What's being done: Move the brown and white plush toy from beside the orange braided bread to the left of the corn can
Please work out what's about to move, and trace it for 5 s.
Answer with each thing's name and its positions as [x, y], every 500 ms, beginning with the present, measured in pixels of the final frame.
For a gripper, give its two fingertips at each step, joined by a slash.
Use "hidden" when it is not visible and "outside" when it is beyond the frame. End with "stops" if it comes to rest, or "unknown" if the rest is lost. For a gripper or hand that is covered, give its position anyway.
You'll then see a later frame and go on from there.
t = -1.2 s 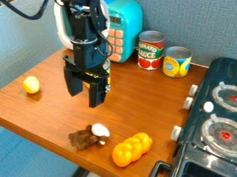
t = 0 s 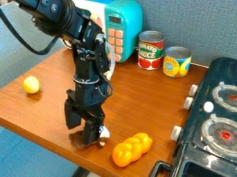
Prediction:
brown and white plush toy: [89, 136] [89, 136] [91, 120] [74, 82] [54, 54] [55, 56] [60, 65] [62, 69] stops
black robot gripper: [73, 127]/[89, 143] [74, 133]/[88, 146] [76, 123]/[86, 131] [60, 88]/[68, 92] [43, 60]/[50, 63] [46, 61]/[52, 64] [52, 70]/[58, 72] [57, 75]/[67, 78] [61, 77]/[77, 82] [66, 79]/[87, 87] [68, 81]/[93, 89]

